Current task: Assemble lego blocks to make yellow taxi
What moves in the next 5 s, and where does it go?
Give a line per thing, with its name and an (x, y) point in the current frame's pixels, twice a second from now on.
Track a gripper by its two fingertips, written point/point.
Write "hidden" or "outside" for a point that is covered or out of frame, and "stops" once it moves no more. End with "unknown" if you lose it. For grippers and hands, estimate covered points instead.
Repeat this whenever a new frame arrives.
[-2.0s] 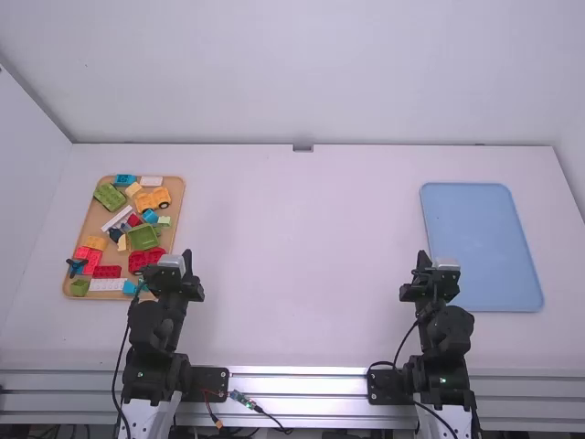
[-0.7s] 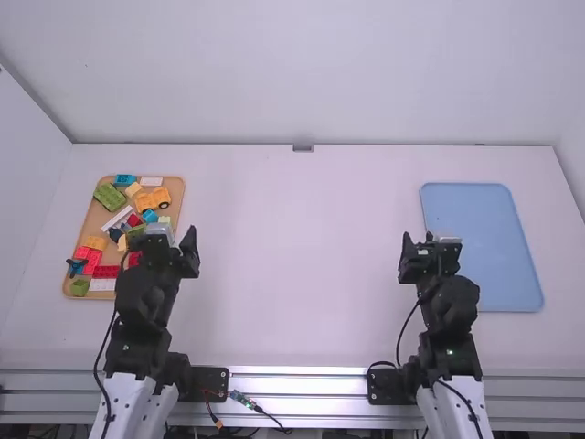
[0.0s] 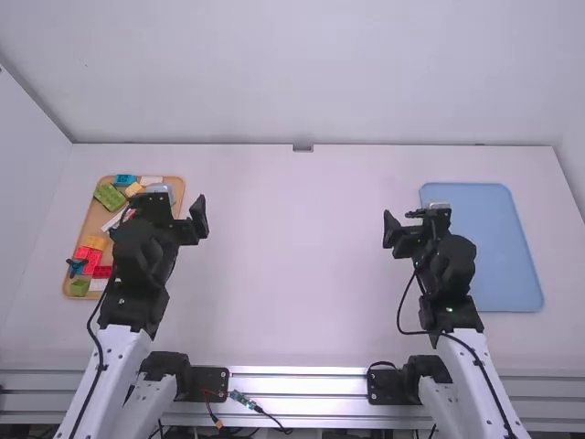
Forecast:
robot's left gripper: (164, 200)/(201, 198) (169, 173)/(209, 167) (149, 173)/(187, 159) (133, 172)/(163, 149) (138, 191)/(155, 161) (146, 195)/(152, 163) (150, 204)/(152, 171) (148, 219)/(151, 189) (146, 211)/(150, 179) (145, 204)/(148, 171) (159, 216)/(163, 186)
robot's right gripper: (386, 212)/(421, 210) (367, 197)/(405, 191) (362, 199)/(399, 194) (362, 199)/(399, 195) (362, 199)/(399, 196) (362, 199)/(399, 198) stops

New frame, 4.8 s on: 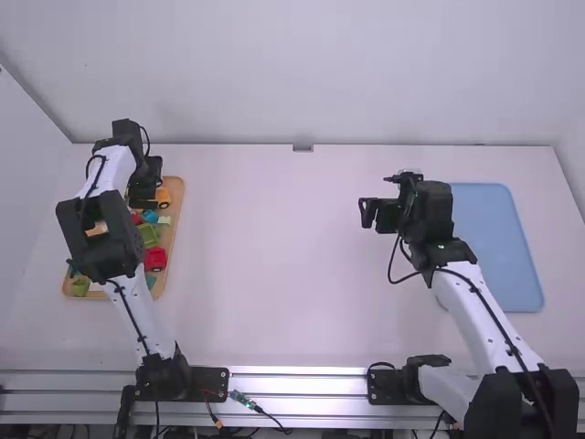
yellow wheeled car base: (153, 199) (153, 199) (150, 201) (144, 202) (138, 203) (131, 203) (133, 203) (137, 204) stops
robot's left gripper: (150, 206)/(154, 174) (160, 214)/(163, 189) (159, 218)/(160, 190) (156, 216)/(152, 191) (152, 219)/(147, 196) (143, 219)/(135, 196) (145, 221)/(136, 199) (151, 229)/(144, 209) (141, 216)/(138, 192) (132, 201)/(133, 170) (140, 209)/(143, 179)

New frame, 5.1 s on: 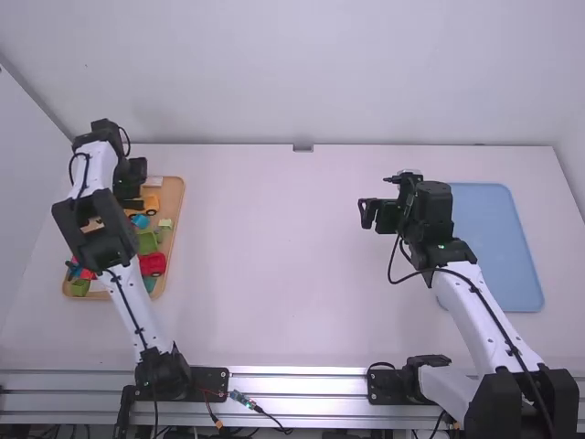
yellow wheeled car base: (142, 205) (142, 205) (142, 205) hidden hidden (144, 189) (154, 188) (193, 188) (240, 199) (276, 245) (281, 271)
robot's left gripper: (140, 209)/(143, 179) (146, 212)/(147, 183) (151, 222)/(151, 193) (152, 215)/(151, 202) (150, 216)/(151, 202) (149, 205)/(152, 190) (154, 205)/(161, 191) (192, 199)/(204, 188) (223, 211)/(241, 211) (263, 241)/(268, 258) (273, 268)/(270, 285)
robot's right gripper: (360, 201)/(395, 201) (360, 202)/(395, 201) (360, 202)/(395, 201) (360, 202)/(395, 201) (360, 202)/(395, 201) (360, 202)/(395, 201) (360, 202)/(395, 201) (360, 204)/(395, 203) (360, 207)/(395, 207) (368, 206)/(404, 208) (370, 206)/(406, 207)

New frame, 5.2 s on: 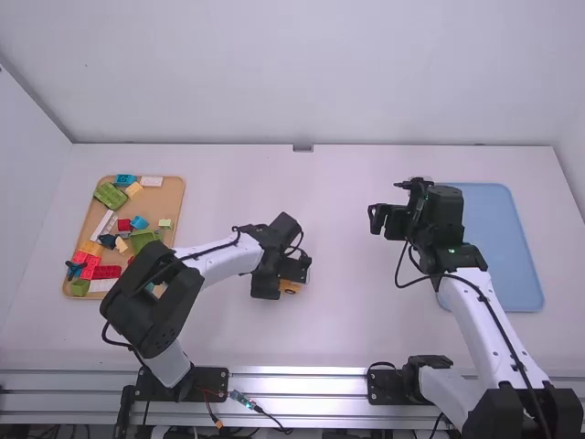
robot's left gripper: (275, 259)/(270, 293) (272, 247)/(267, 283) (208, 170)/(235, 197) (108, 202)/(143, 181) (96, 236)/(123, 207) (94, 242)/(120, 219) (105, 253)/(124, 236) (113, 258)/(129, 242) (113, 256)/(129, 240) (118, 256)/(131, 243) (120, 253)/(128, 244)

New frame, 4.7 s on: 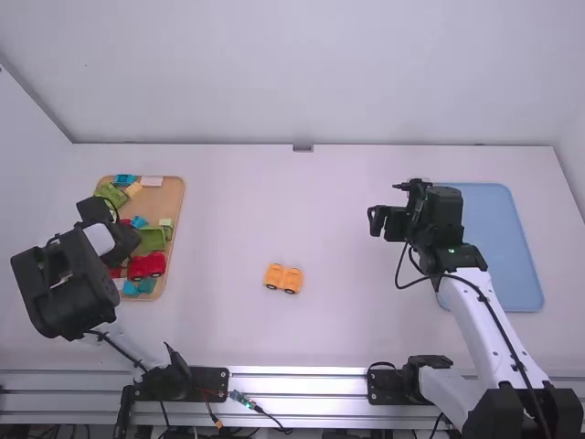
robot's left gripper: (119, 255)/(130, 244) (120, 253)/(128, 245) (122, 250)/(126, 247) (117, 235)/(120, 232) (153, 183)/(158, 182) (236, 204)/(240, 207) (272, 224)/(273, 229) (283, 228)/(284, 233) (287, 230)/(288, 235) (285, 215)/(292, 248) (278, 211)/(288, 252)
robot's right gripper: (369, 210)/(405, 211) (369, 210)/(405, 211) (369, 210)/(405, 211) (368, 210)/(404, 211) (358, 203)/(390, 204) (321, 208)/(339, 205) (294, 230)/(303, 225) (286, 236)/(292, 232) (287, 235)/(290, 232) (287, 234)/(290, 232) (297, 230)/(300, 226)

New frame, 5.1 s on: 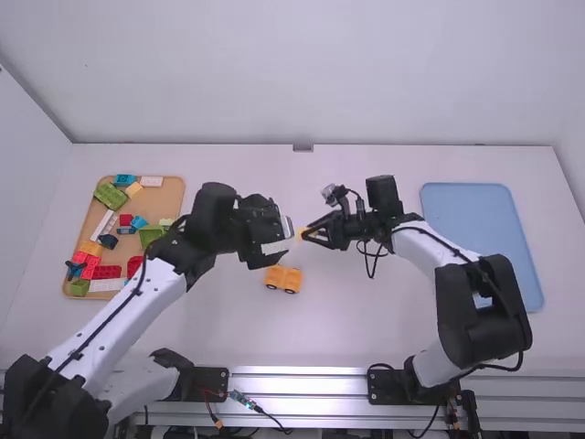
light yellow curved block: (304, 234) (303, 236) (302, 237) (302, 238) (302, 238) (302, 238) (299, 238) (294, 237) (295, 242) (314, 261) (328, 275)
robot's left gripper: (276, 207)/(286, 249) (285, 210)/(289, 251) (295, 216)/(293, 255) (297, 218)/(295, 254) (300, 227)/(298, 255) (299, 233)/(298, 247) (299, 235)/(298, 244) (292, 235)/(292, 244) (292, 234)/(292, 243) (312, 249)/(312, 257) (334, 274)/(333, 282)
robot's right gripper: (301, 234)/(304, 229) (306, 245)/(307, 233) (301, 244)/(302, 232) (299, 244)/(300, 232) (299, 244)/(300, 232) (299, 244)/(300, 232) (299, 247)/(300, 230) (309, 248)/(318, 210) (352, 212)/(385, 197) (368, 235)/(408, 224) (389, 243)/(433, 240)

